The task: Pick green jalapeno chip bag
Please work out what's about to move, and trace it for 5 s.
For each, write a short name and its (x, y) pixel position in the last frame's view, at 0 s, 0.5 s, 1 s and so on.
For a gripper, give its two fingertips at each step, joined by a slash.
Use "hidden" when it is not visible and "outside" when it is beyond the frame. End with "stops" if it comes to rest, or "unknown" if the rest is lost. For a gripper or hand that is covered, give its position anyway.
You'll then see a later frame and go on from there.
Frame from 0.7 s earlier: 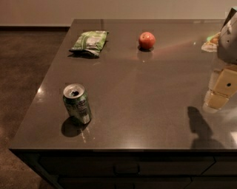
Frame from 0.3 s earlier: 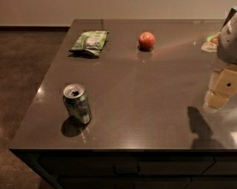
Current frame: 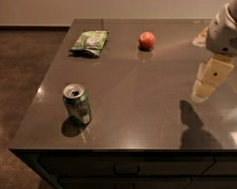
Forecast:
green jalapeno chip bag: (90, 43) (90, 43) (90, 43) (90, 43) (90, 43) (90, 43) (90, 43) (90, 43) (89, 43) (89, 42) (88, 38)
robot gripper: (197, 100)/(194, 90) (164, 83)/(162, 75) (137, 72)/(136, 65) (113, 64)/(113, 57) (97, 60)/(99, 54) (86, 59)/(93, 51) (76, 61)/(95, 51) (76, 61)/(96, 51) (80, 59)/(94, 51) (86, 55)/(92, 50) (90, 48)/(92, 44)

